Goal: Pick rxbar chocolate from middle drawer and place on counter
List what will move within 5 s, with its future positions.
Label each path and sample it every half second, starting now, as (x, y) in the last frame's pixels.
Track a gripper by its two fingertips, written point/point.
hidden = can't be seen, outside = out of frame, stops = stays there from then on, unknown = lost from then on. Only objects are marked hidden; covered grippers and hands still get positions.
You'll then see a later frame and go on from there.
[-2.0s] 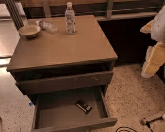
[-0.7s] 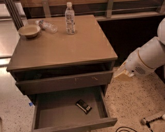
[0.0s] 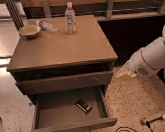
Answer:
robot gripper with yellow fingers: (117, 78)/(117, 75) (107, 86)/(108, 84) (94, 96)/(95, 94) (94, 97)/(95, 95) (90, 103)/(91, 101) (85, 106)/(86, 104) (83, 108)/(84, 106) (84, 111)/(85, 108) (83, 112)/(84, 109) (82, 111)/(84, 108) (81, 111)/(84, 105)

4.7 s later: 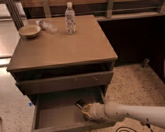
black rxbar chocolate bar: (84, 106) (84, 106) (84, 106) (84, 106) (84, 106) (84, 106) (84, 106) (83, 107) (82, 108) (81, 110) (80, 112)
robot gripper with yellow fingers: (82, 111)/(84, 108) (81, 111)/(84, 104) (81, 112)/(84, 102) (80, 112)/(85, 101) (80, 114)/(87, 100) (80, 114)/(87, 101) (80, 113)/(87, 101) (81, 112)/(86, 102) (80, 113)/(84, 103) (80, 114)/(83, 105) (79, 117)/(82, 107)

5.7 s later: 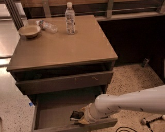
black rxbar chocolate bar: (79, 116) (76, 107) (69, 95) (69, 91) (67, 76) (66, 72) (66, 70) (67, 62) (70, 54) (72, 50) (73, 47)
robot gripper with yellow fingers: (78, 121)/(81, 110) (76, 113)/(78, 101) (70, 102)/(71, 88) (69, 97)/(71, 84) (66, 83)/(68, 70) (66, 79)/(68, 66) (65, 77)/(68, 64) (67, 68)/(69, 56) (70, 59)/(72, 49) (72, 53)/(74, 45) (73, 51)/(76, 43)

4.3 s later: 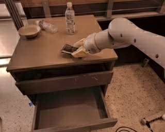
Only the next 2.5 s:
robot gripper with yellow fingers: (72, 54)/(74, 46) (73, 52)/(75, 44) (74, 51)/(76, 43) (74, 51)/(76, 43) (74, 51)/(76, 43) (73, 55)/(78, 38)

